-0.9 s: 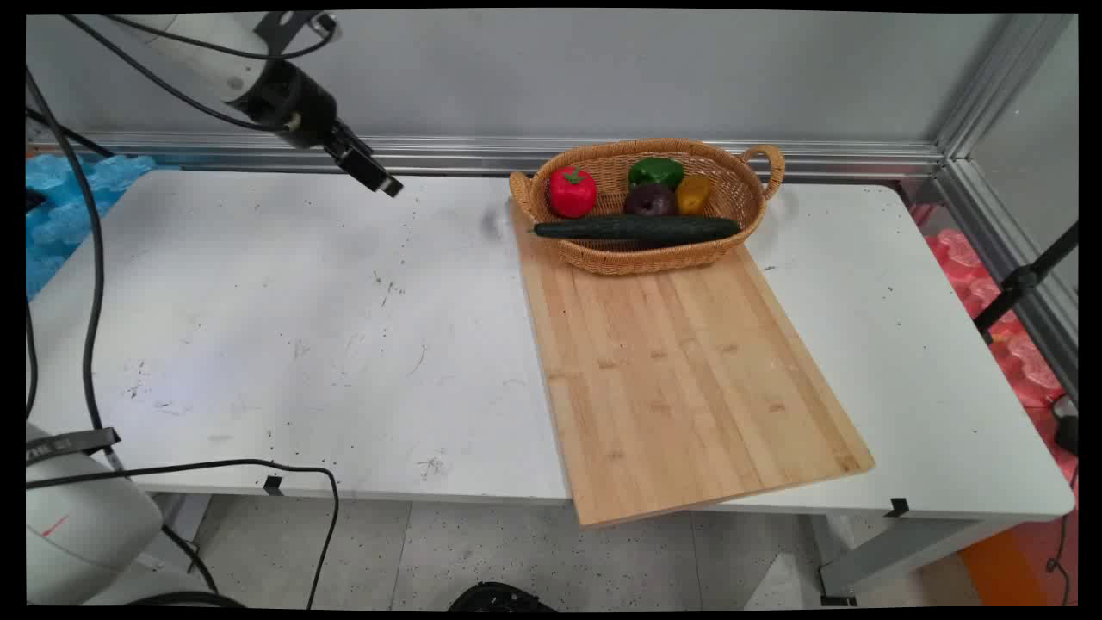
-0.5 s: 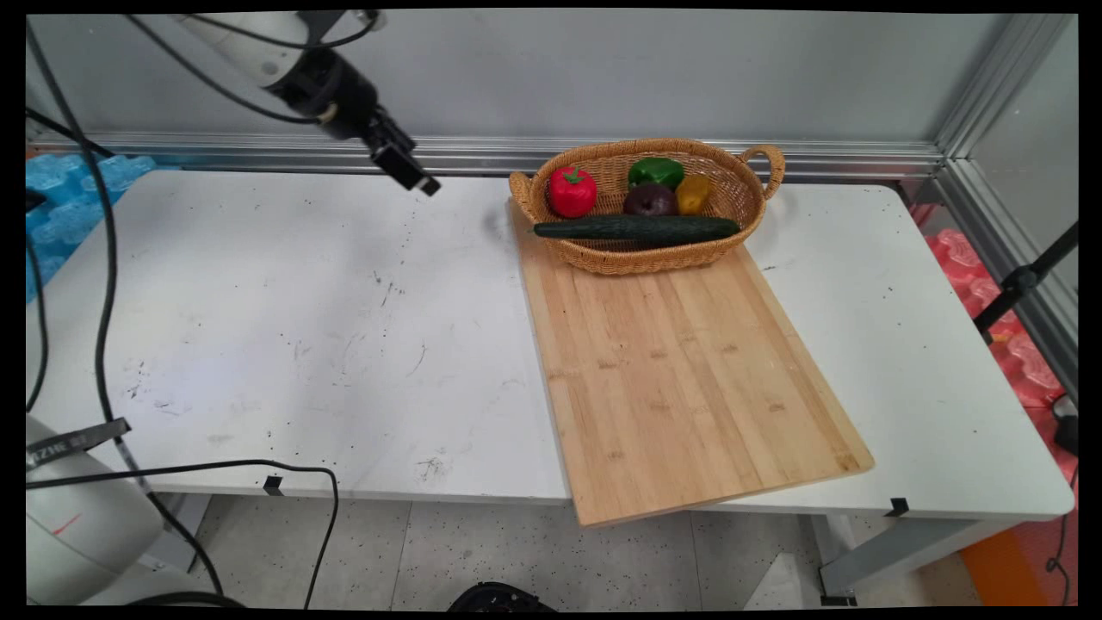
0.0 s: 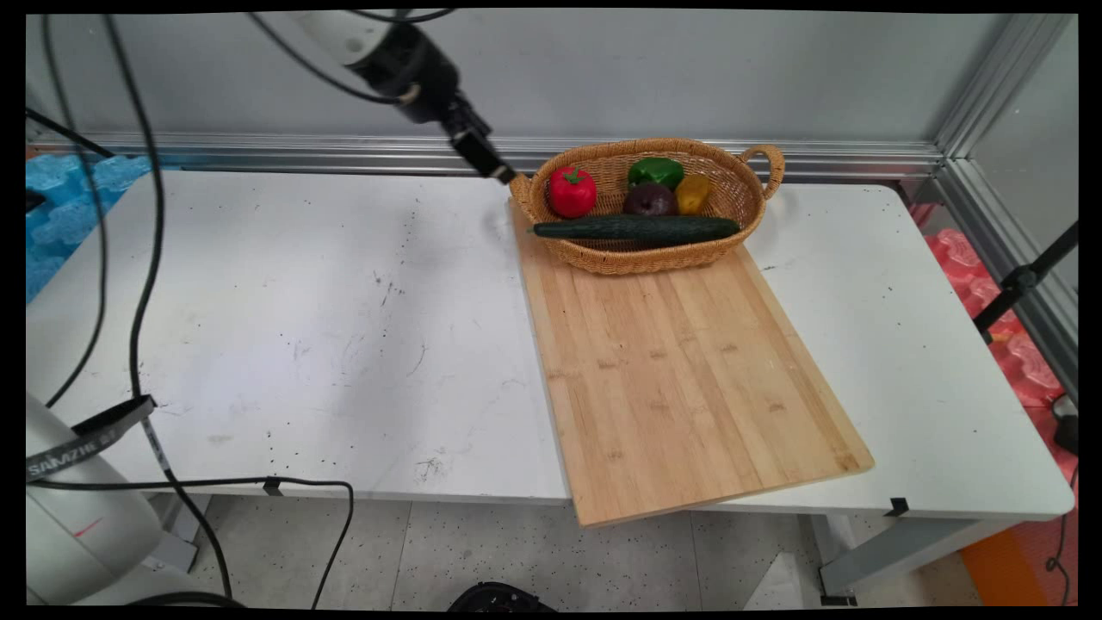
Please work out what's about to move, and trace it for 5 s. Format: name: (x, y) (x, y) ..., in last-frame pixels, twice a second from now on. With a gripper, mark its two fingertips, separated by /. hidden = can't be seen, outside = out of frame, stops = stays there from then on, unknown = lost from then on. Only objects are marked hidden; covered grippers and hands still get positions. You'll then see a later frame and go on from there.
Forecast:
dark green cucumber: (641, 227) (641, 227) (641, 227) (641, 227) (641, 227) (640, 224) (636, 204) (638, 196) (647, 215) (656, 234) (680, 292)
robot gripper: (491, 172)/(510, 179) (567, 180)/(577, 187) (599, 201)/(604, 198) (628, 223)/(627, 209) (647, 238)/(644, 219) (641, 232)/(642, 219) (630, 211)/(634, 199) (621, 204)/(629, 194) (620, 229)/(632, 220) (618, 253)/(636, 245) (643, 313)/(657, 301)

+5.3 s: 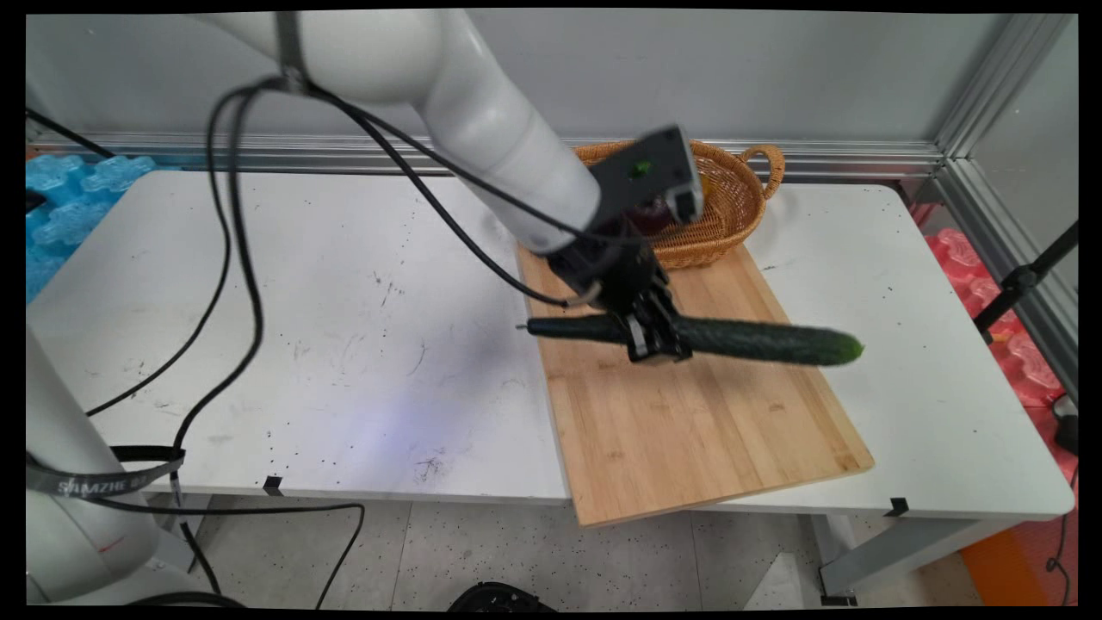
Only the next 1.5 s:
dark green cucumber: (699, 338) (708, 373) (706, 393) (706, 398)
robot gripper: (663, 358)/(673, 344) (680, 392)/(685, 371) (685, 413)/(684, 387) (692, 432)/(684, 386)

